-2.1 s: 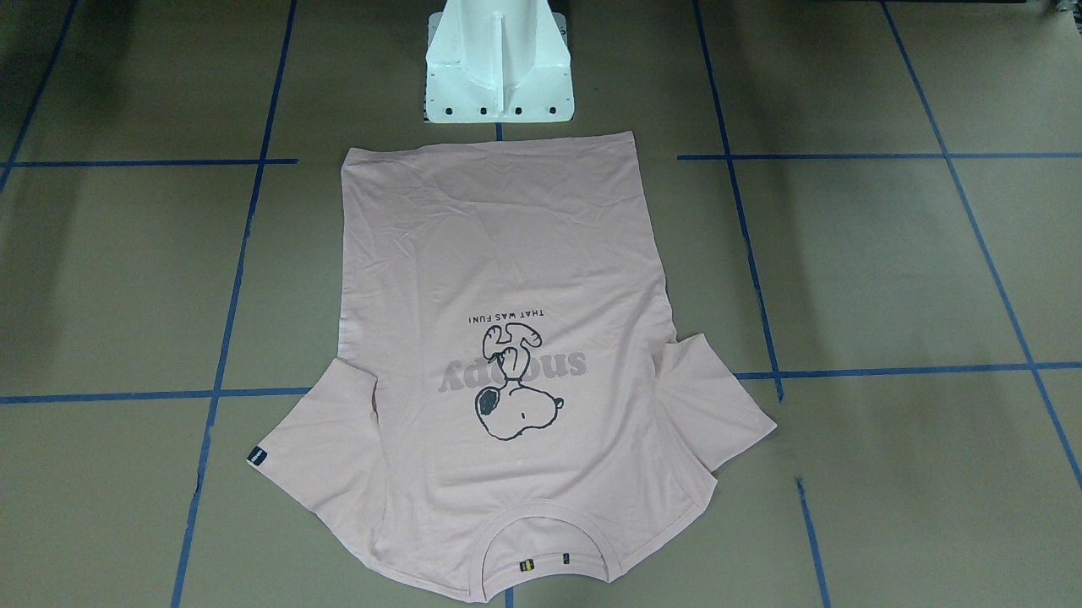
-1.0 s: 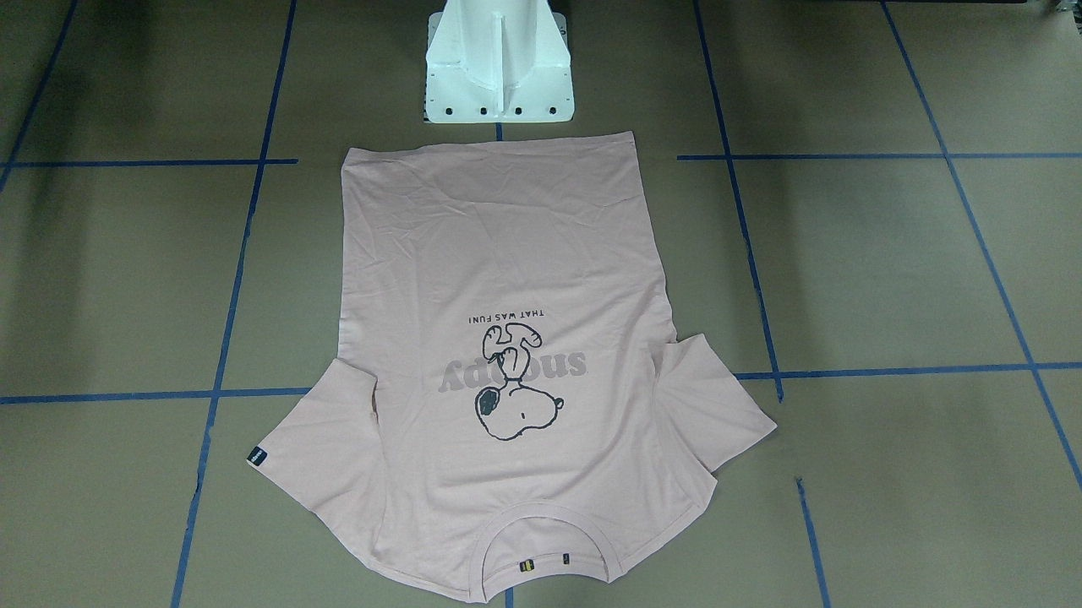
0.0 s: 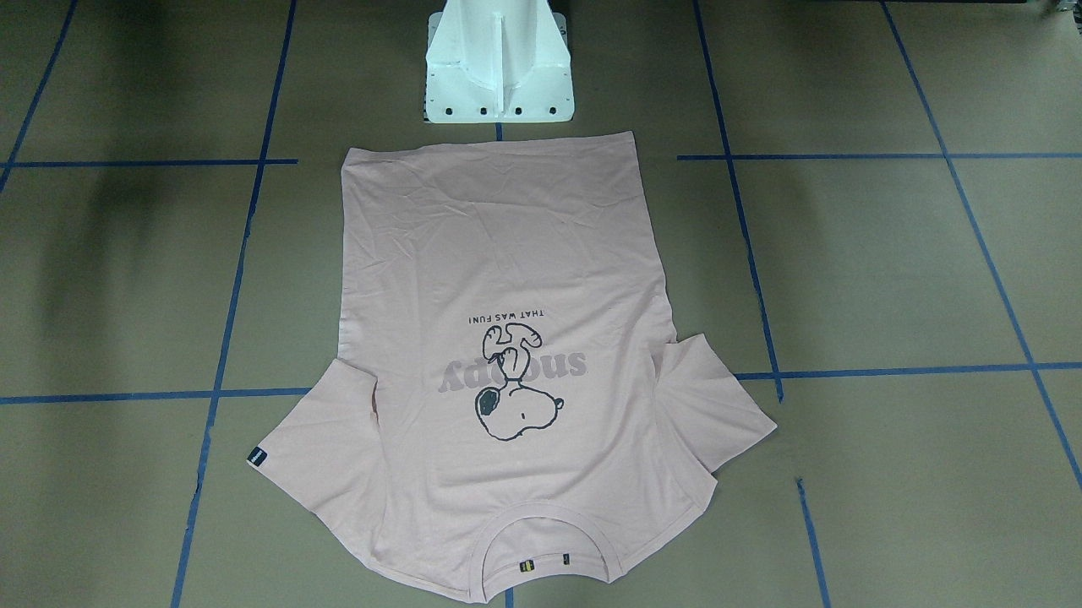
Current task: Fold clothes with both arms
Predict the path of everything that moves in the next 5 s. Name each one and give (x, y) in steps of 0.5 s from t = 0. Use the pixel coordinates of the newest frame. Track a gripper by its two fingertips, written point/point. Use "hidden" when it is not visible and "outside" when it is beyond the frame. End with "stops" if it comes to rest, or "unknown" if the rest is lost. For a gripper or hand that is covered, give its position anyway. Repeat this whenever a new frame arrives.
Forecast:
robot's left gripper: outside outside outside/(1045, 367) outside/(1040, 362) outside/(1036, 360) stops
robot's right gripper: outside (8, 401)/outside (193, 457)/(113, 473) (279, 450)/(217, 457) (279, 449)/(236, 453) (277, 455)/(241, 458) (274, 456)/(243, 459) (268, 457)/(255, 458) (293, 457)/(292, 457) (378, 437)/(377, 437) (422, 431)/(419, 431)

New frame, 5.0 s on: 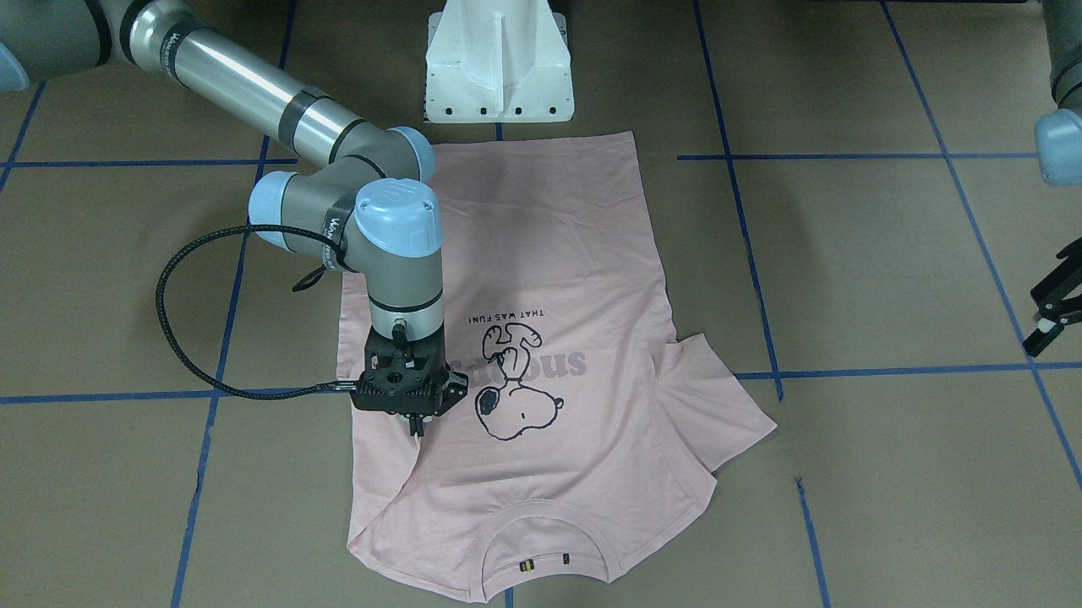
robot's left gripper: outside/(1031, 355) outside/(999, 356) (968, 396)/(895, 371) (844, 406)/(796, 401) (809, 430)/(772, 428) (800, 438)/(767, 436) (782, 431)/(752, 428) (761, 427)/(757, 427) (741, 419)/(740, 418) (685, 419)/(685, 419) (617, 434)/(617, 434)
robot's right gripper: (420, 432)/(418, 431) (450, 430)/(399, 431) (336, 451)/(253, 468) (145, 447)/(56, 478) (132, 446)/(42, 478) stops

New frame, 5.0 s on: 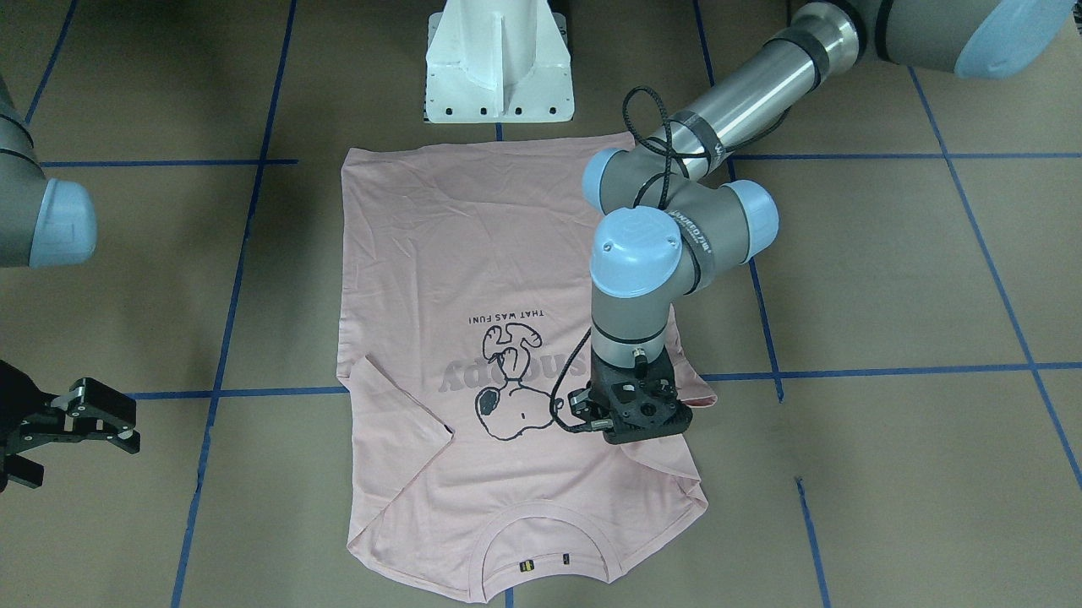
robot's left gripper: (621, 434)/(621, 434) (617, 430)/(594, 433) (653, 399)/(588, 393) (687, 300)/(624, 285) (669, 190)/(614, 175) (636, 127)/(596, 123) (639, 122)/(607, 124) (638, 130)/(611, 132) (637, 139)/(618, 141) (638, 141)/(618, 143) (629, 143)/(616, 144)
robot's right gripper: (136, 445)/(46, 477) (139, 445)/(50, 476) (154, 441)/(67, 467) (281, 336)/(208, 344) (329, 188)/(277, 188) (367, 130)/(322, 130) (376, 118)/(332, 119) stops

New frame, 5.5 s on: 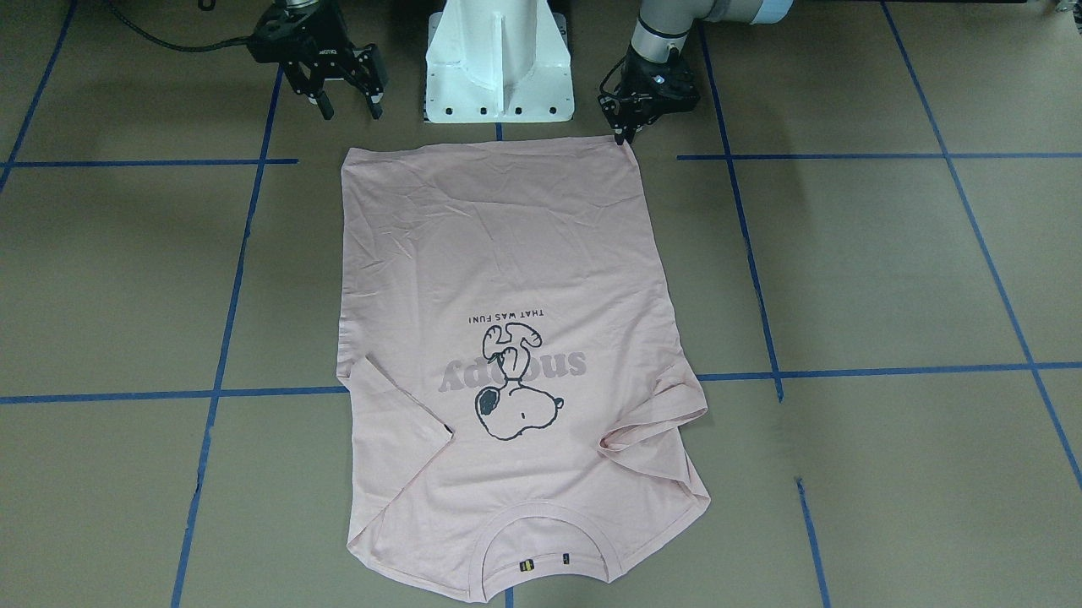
pink Snoopy T-shirt: (512, 368) (512, 368) (512, 368) (512, 368) (512, 368) (512, 368) (512, 368) (514, 355) (517, 322) (520, 288) (525, 287)
robot's left gripper: (625, 143)/(617, 144) (625, 142)/(617, 143) (624, 143)/(623, 143) (621, 140)/(620, 140) (618, 137)/(617, 137) (618, 136)/(617, 136) (618, 136)/(617, 136) (617, 135)/(616, 135) (617, 118)/(616, 118) (636, 32)/(635, 32) (640, 46)/(638, 46)
robot's right gripper: (377, 118)/(333, 119) (378, 118)/(333, 119) (378, 118)/(334, 119) (383, 139)/(346, 138) (376, 156)/(342, 154) (371, 162)/(342, 160) (367, 164)/(346, 162) (357, 163)/(357, 163) (355, 146)/(354, 146) (348, 77)/(348, 77) (366, 71)/(365, 71)

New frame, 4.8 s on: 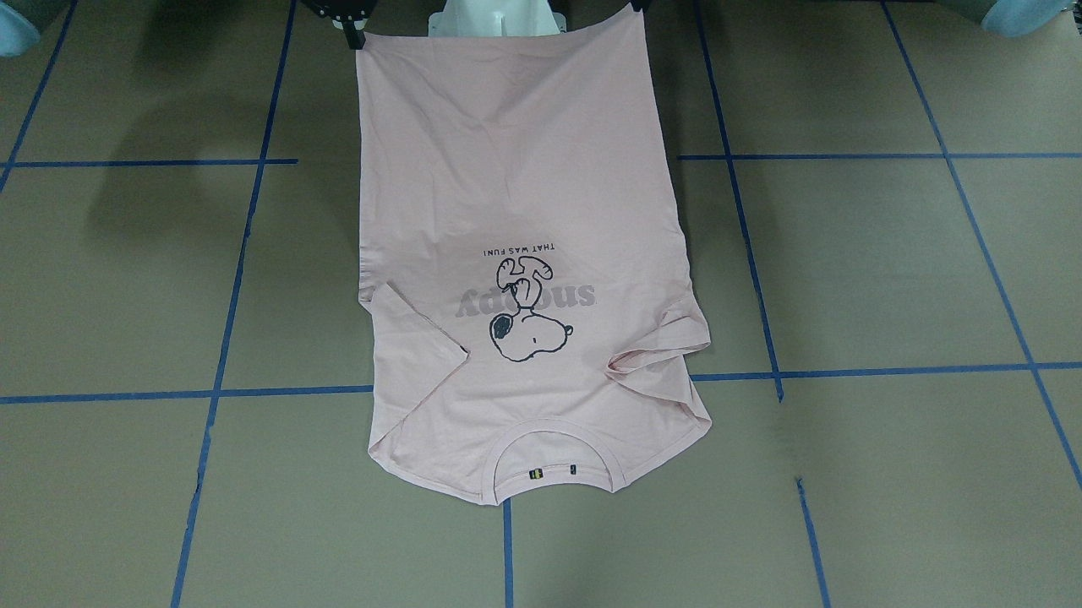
pink Snoopy T-shirt: (522, 267) (529, 324) (532, 346) (534, 364) (538, 368) (542, 371) stops
robot's left gripper: (638, 11)/(636, 11) (659, 139)/(658, 139) (716, 265)/(715, 265) (734, 362)/(733, 362) (748, 430)/(746, 430) (789, 426)/(727, 419) (774, 337)/(712, 328) (708, 281)/(671, 277) (690, 268)/(656, 265) (694, 268)/(661, 265) (688, 269)/(666, 267)
robot's right gripper: (360, 48)/(359, 48) (375, 157)/(374, 157) (362, 287)/(362, 287) (375, 391)/(375, 390) (379, 450)/(377, 450) (392, 466)/(336, 464) (392, 455)/(316, 457) (390, 451)/(314, 454) (388, 450)/(313, 453) (383, 447)/(308, 450) (380, 446)/(305, 449)

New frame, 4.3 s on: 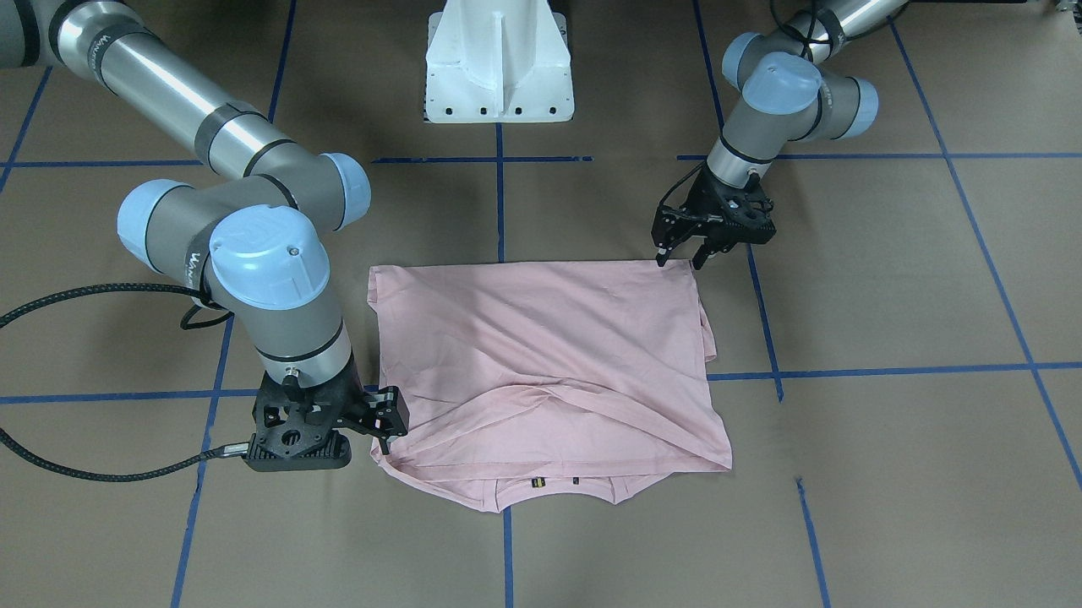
pink Snoopy T-shirt: (546, 375) (546, 375) (548, 375) (570, 376) (595, 383) (639, 430) (648, 445) (656, 461) stops
robot's left gripper: (693, 268)/(659, 264) (694, 269)/(663, 266) (682, 268)/(669, 267) (681, 261)/(680, 261) (756, 316)/(755, 316) (827, 465)/(826, 464) (863, 558)/(860, 558) (937, 543)/(863, 526) (943, 534)/(863, 513) stops
robot's right gripper: (385, 448)/(310, 451) (382, 447)/(306, 450) (373, 441)/(298, 444) (370, 438)/(295, 442) (370, 438)/(296, 441) (372, 438)/(297, 440) (377, 437)/(302, 440) (442, 410)/(375, 403) (519, 380)/(469, 369) (531, 364)/(490, 355) (532, 360)/(494, 352)

